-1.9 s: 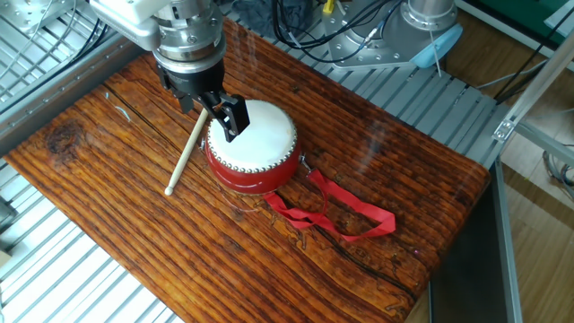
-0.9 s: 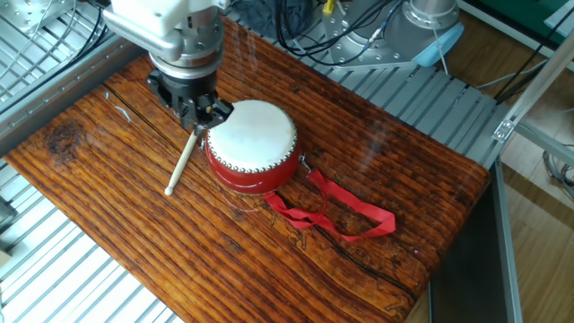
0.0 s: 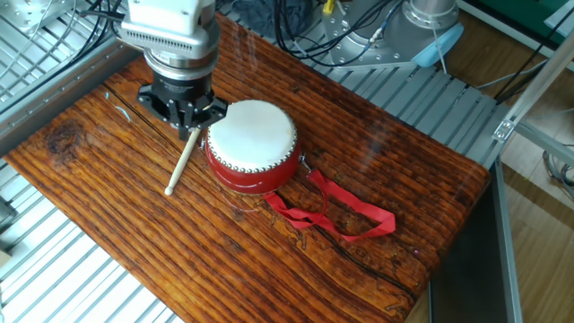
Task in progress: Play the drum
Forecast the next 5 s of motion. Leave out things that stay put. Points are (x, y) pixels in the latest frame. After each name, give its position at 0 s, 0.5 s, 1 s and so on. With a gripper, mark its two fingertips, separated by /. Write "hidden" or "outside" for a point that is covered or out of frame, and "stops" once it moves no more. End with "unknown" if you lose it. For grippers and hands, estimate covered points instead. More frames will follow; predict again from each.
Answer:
gripper: (187, 134)/(181, 133) (190, 129)/(185, 129) (186, 116)/(180, 116) (188, 109)/(182, 110) (186, 115)/(181, 115) (187, 116)/(182, 116) (174, 111)/(169, 111) (163, 108)/(158, 107) (165, 116)/(158, 116) (182, 119)/(175, 119) (192, 121)/(182, 121)

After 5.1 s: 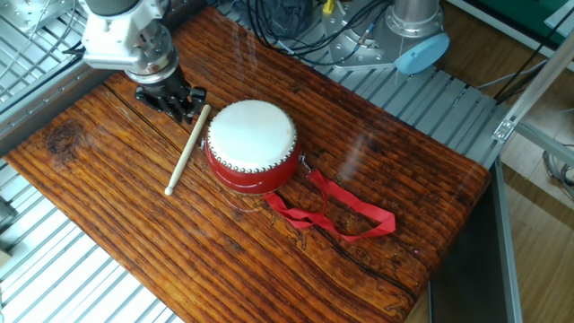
gripper: (191, 121)/(181, 121) (192, 126)/(179, 125) (195, 124)/(181, 122) (200, 122)/(185, 121) (203, 121)/(187, 120) (207, 122)/(191, 121) (209, 125)/(193, 124) (209, 128)/(195, 127) (204, 130)/(197, 129) (199, 131)/(195, 131) (191, 129)/(187, 129)

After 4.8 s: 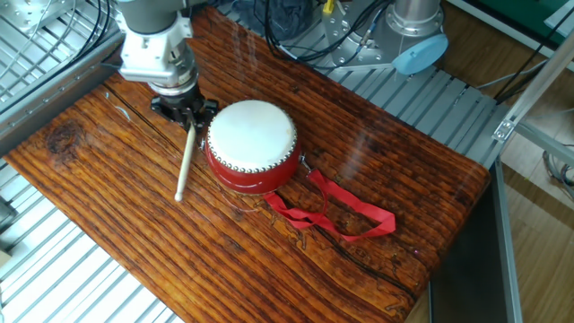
wooden drumstick: (187, 154) (176, 158) (167, 163) (165, 172) (165, 173) (172, 164) (180, 153) (183, 149) (187, 153) (194, 140) (203, 123)
gripper: (197, 131)/(193, 131) (183, 127)/(178, 127) (172, 132)/(168, 132) (166, 145)/(161, 146) (160, 149)/(155, 150) (161, 142)/(156, 143) (166, 125)/(161, 127) (166, 120)/(162, 122) (166, 129)/(162, 132) (170, 120)/(166, 123) (178, 101)/(174, 104)

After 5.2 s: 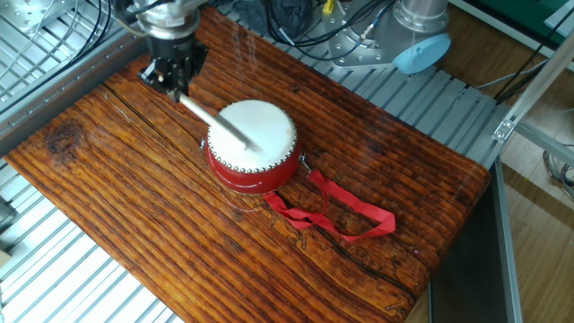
wooden drumstick: (206, 116) (208, 109) (209, 102) (210, 96) (203, 109) (200, 105) (198, 99) (193, 98) (190, 96) (191, 99) (195, 106)
gripper: (181, 96)/(177, 98) (185, 84)/(182, 87) (184, 79)/(180, 82) (185, 75)/(182, 77) (180, 88)/(176, 91) (177, 95)/(173, 97) (180, 82)/(176, 84) (185, 79)/(181, 81) (187, 74)/(182, 75) (199, 69)/(195, 69) (204, 80)/(199, 80)

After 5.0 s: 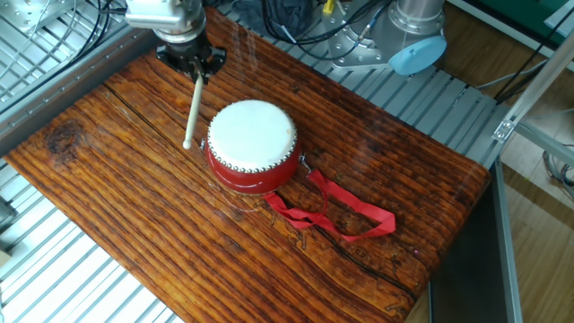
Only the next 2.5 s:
wooden drumstick: (195, 106) (189, 116) (187, 124) (187, 131) (189, 140) (190, 141)
gripper: (204, 81)/(200, 81) (203, 90)/(199, 89) (200, 101)/(196, 101) (198, 110)/(194, 110) (205, 114)/(179, 110) (194, 105)/(180, 103)

